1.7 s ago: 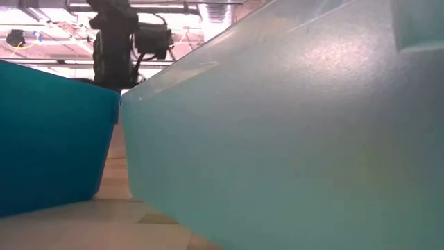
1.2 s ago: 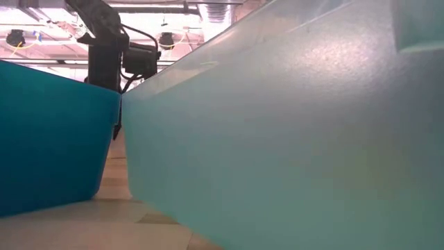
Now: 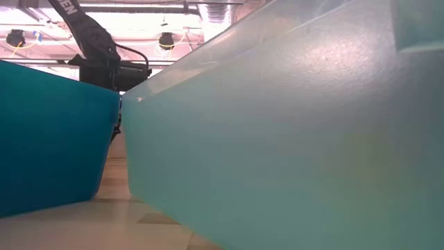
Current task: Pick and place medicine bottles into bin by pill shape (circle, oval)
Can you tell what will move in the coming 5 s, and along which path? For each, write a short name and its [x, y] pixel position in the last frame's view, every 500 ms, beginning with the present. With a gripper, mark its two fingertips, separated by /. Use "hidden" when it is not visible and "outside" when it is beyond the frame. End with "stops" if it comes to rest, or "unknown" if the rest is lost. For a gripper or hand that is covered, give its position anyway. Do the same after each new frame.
left gripper: [89, 156]/[106, 153] [85, 153]/[105, 151] [80, 151]/[105, 149] [87, 155]/[123, 153] [98, 160]/[132, 158] [113, 156]/[140, 153] [129, 148]/[151, 143] [132, 149]/[152, 146] [138, 148]/[155, 145] [143, 155]/[158, 153] [140, 157]/[156, 155]

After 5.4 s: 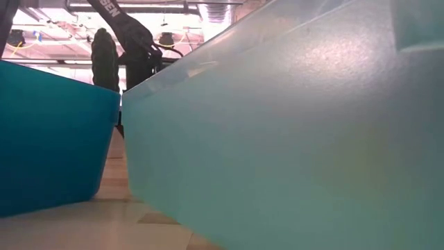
left gripper: [137, 157]/[153, 156] [142, 157]/[151, 156] [148, 148]/[156, 146] [150, 128]/[164, 124] [118, 140]/[146, 134] [72, 150]/[100, 146] [65, 157]/[96, 153] [66, 158]/[94, 153] [79, 161]/[103, 157] [86, 164]/[103, 160] [88, 164]/[103, 160]

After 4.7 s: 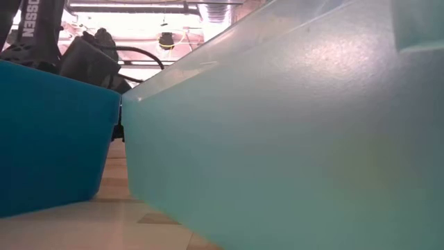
left gripper: [88, 164]/[103, 160] [88, 163]/[103, 160] [100, 159]/[114, 155] [143, 142]/[157, 136] [159, 147]/[177, 140] [161, 154]/[174, 150] [175, 144]/[183, 140] [227, 77]/[230, 73] [233, 40]/[233, 37] [230, 21]/[228, 23] [230, 12]/[228, 19]

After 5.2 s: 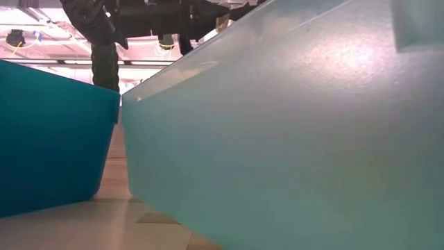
small amber medicine bottle: [223, 17] [222, 16] [223, 16] [225, 15] [225, 15] [225, 15] [225, 15] [232, 14] hidden hidden hidden
left gripper: [230, 10]/[228, 17] [230, 8]/[227, 16] [230, 8]/[228, 16] [232, 8]/[230, 16] [232, 6]/[230, 15] [232, 8]/[230, 16] [233, 3]/[226, 20] [235, 9]/[224, 28] [235, 15]/[223, 34] stops
right gripper: [228, 15]/[246, 6] [227, 16]/[246, 8] [227, 16]/[245, 8] [228, 17]/[244, 10] [226, 14]/[234, 0] [223, 13]/[228, 1] [222, 11]/[226, 2] [228, 8]/[232, 2] outside outside outside

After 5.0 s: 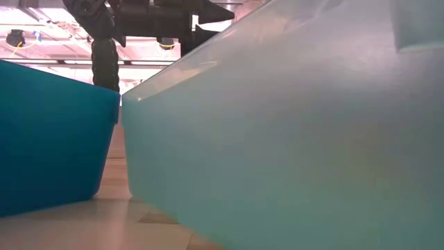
left gripper: [234, 15]/[224, 33] [234, 21]/[222, 37] [234, 22]/[222, 37] [234, 22]/[222, 37] [234, 22]/[222, 37] [234, 22]/[222, 37] [247, 44]/[234, 58] [262, 72]/[249, 83] [243, 122]/[230, 125] [224, 133]/[213, 135] [211, 141]/[202, 141]

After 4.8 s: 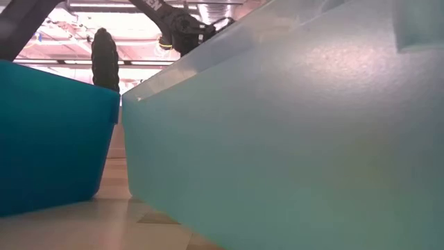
orange bottle with white cap: hidden hidden hidden hidden hidden [102, 154] [104, 154] [106, 154] [111, 155] [115, 155] [111, 155]
left gripper: [212, 140]/[203, 141] [208, 142]/[201, 142] [224, 114]/[215, 116] [237, 91]/[227, 95] outside outside outside [114, 97]/[135, 94] [98, 120]/[137, 118] [81, 144]/[140, 142] [84, 165]/[143, 161]

